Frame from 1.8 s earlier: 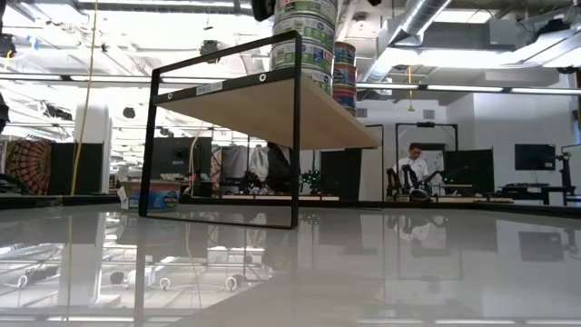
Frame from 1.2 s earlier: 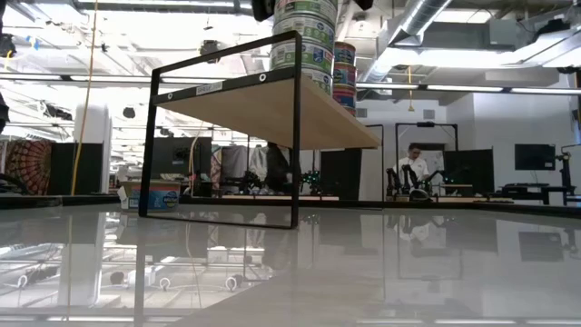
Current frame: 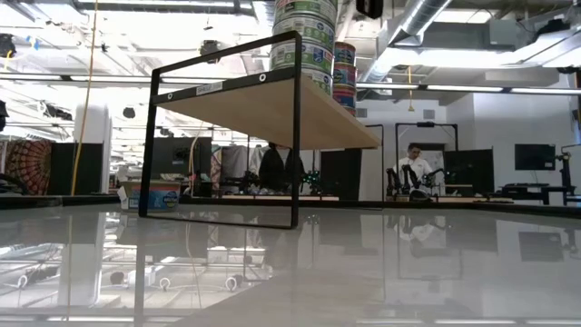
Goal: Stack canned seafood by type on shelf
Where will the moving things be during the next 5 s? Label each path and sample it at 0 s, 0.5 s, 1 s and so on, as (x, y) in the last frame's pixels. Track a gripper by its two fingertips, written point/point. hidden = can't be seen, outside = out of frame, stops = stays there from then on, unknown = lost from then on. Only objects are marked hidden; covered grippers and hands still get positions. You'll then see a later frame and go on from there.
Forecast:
robot's left gripper: outside outside outside outside outside outside outside outside outside (257, 43)/(250, 35) (260, 98)/(256, 100)
robot's right gripper: outside outside outside outside outside outside outside outside outside outside/(420, 11) (412, 10)/(420, 17)

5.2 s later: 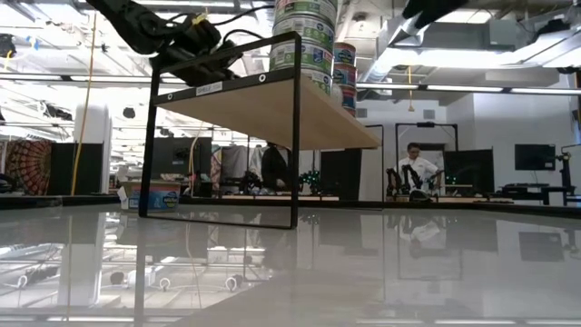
robot's left gripper: (263, 104)/(258, 107) (266, 97)/(263, 95) (273, 95)/(270, 96) (281, 98)/(276, 100) (288, 95)/(292, 99) (290, 99)/(294, 99) (294, 99)/(296, 97) (298, 95)/(298, 92) (299, 93)/(298, 88) (299, 93)/(292, 88) (295, 98)/(287, 93)
robot's right gripper: (402, 19)/(414, 28) (367, 83)/(381, 85) (361, 84)/(374, 84) (343, 80)/(358, 84) (339, 87)/(355, 87) (341, 87)/(358, 87) (340, 88)/(359, 89) (337, 104)/(357, 102) (324, 105)/(342, 101) stops

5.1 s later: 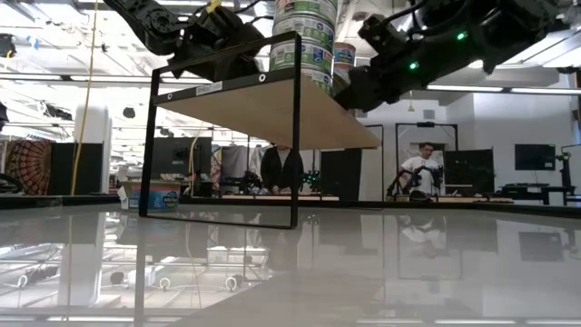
green and white seafood can: (331, 92) (370, 25) (341, 1) hidden hidden hidden hidden hidden hidden hidden hidden
robot's left gripper: (291, 95)/(282, 90) (265, 36)/(260, 29) (258, 16)/outside (253, 12)/outside (257, 1)/outside outside outside outside outside outside outside
robot's right gripper: (330, 102)/(339, 99) (374, 33)/(383, 26) outside outside outside outside outside outside outside outside outside

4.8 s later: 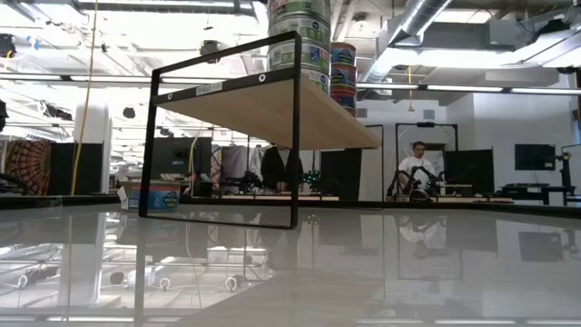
robot's left gripper: outside outside outside outside outside (175, 62)/(164, 50) (156, 107)/(141, 99) (132, 130)/(103, 122) (138, 148)/(113, 155) (139, 155)/(114, 163) (144, 132)/(120, 144)
robot's right gripper: outside outside outside outside outside outside (417, 44)/(429, 45) (421, 78)/(435, 79) (413, 58)/(426, 59) (408, 42)/(421, 44) (408, 31)/(421, 36)

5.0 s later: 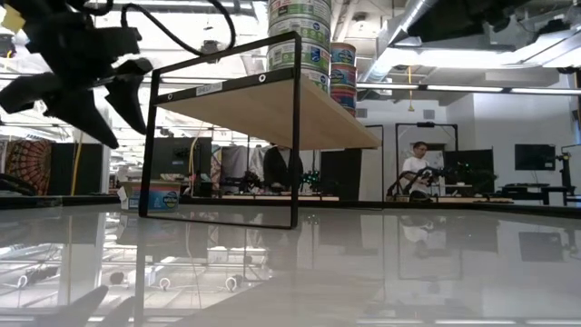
blue and orange seafood can: (151, 197) (151, 197) (151, 197) (151, 197) (151, 197) (151, 197) (145, 194) (123, 182) stops
wooden shelf with black frame: (261, 127) (265, 129) (271, 131) stops
robot's left gripper: (144, 132)/(120, 144) (141, 163)/(116, 176) (139, 166)/(113, 176) (135, 149)/(106, 165) (138, 140)/(109, 159) (143, 172)/(113, 189) (132, 188)/(117, 196) (79, 202)/(78, 202) (95, 137)/(91, 138) (134, 131)/(88, 140) (137, 158)/(92, 164)
robot's right gripper: (408, 31)/(421, 36) (405, 30)/(417, 37) (404, 29)/(416, 35) (404, 29)/(416, 35) (403, 26)/(415, 34) (403, 26)/(415, 34) (403, 26)/(415, 34) (403, 25)/(415, 33) (401, 23)/(413, 32) stops

